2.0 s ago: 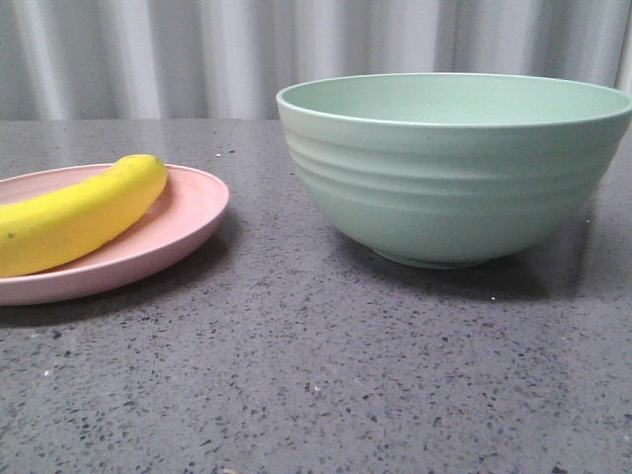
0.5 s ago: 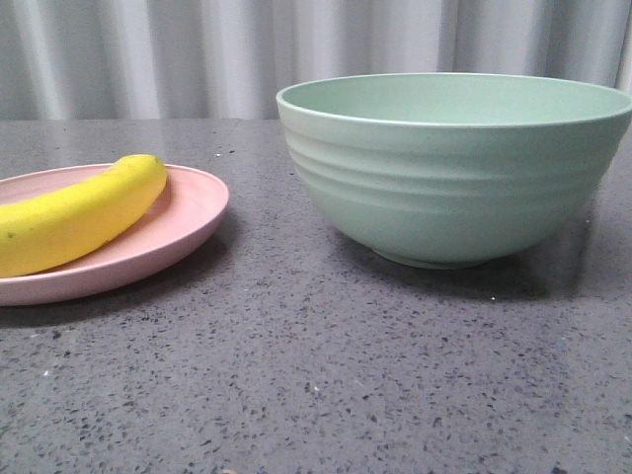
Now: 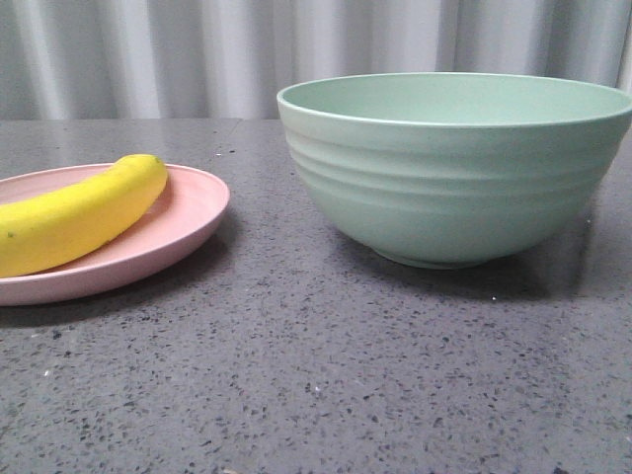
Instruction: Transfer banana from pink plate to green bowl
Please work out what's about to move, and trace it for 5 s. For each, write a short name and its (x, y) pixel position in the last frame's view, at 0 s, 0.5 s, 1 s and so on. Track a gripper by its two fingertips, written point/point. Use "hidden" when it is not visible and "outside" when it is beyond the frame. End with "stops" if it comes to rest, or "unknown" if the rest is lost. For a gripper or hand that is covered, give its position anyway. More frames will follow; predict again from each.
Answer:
left gripper: outside outside outside outside outside outside outside outside outside (3, 132)/(0, 120) (27, 217)/(2, 190)

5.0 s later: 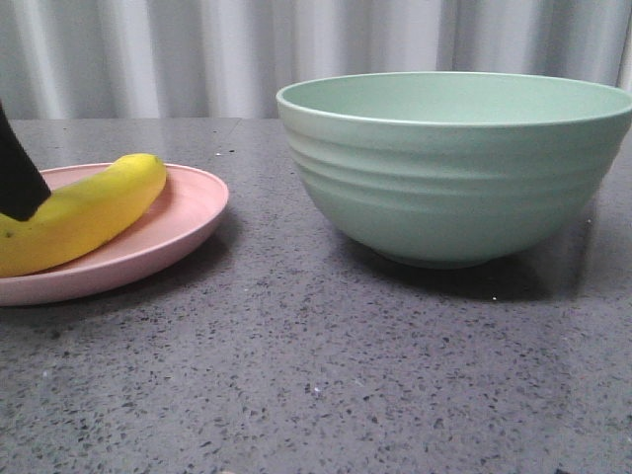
yellow banana: (71, 218) (71, 218) (84, 166) (101, 100) (127, 46) (194, 39) (262, 32) (262, 31) (374, 34) (474, 41) (497, 60)
left gripper: (27, 217)/(2, 190) (58, 254)/(27, 221) (97, 203)/(63, 173) (137, 130)/(102, 105) (188, 68)/(150, 48) (279, 50)/(236, 31) (369, 32)/(321, 15) (369, 29)/(321, 13) outside outside outside
right gripper: outside outside outside outside outside outside (419, 4)/(620, 2) (406, 0)/(598, 8) outside outside outside

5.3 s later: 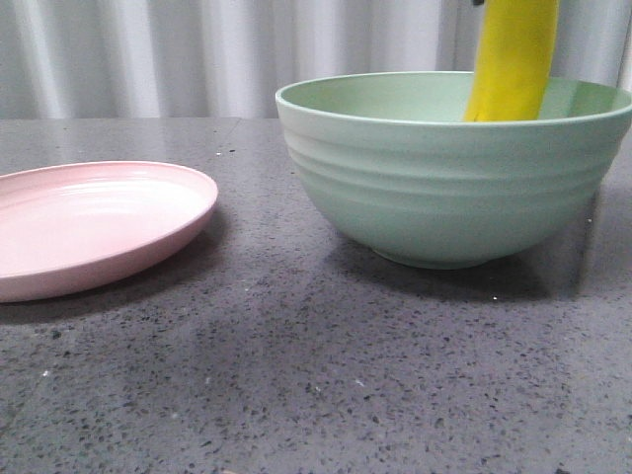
yellow banana: (511, 71) (528, 121) (529, 130) stops

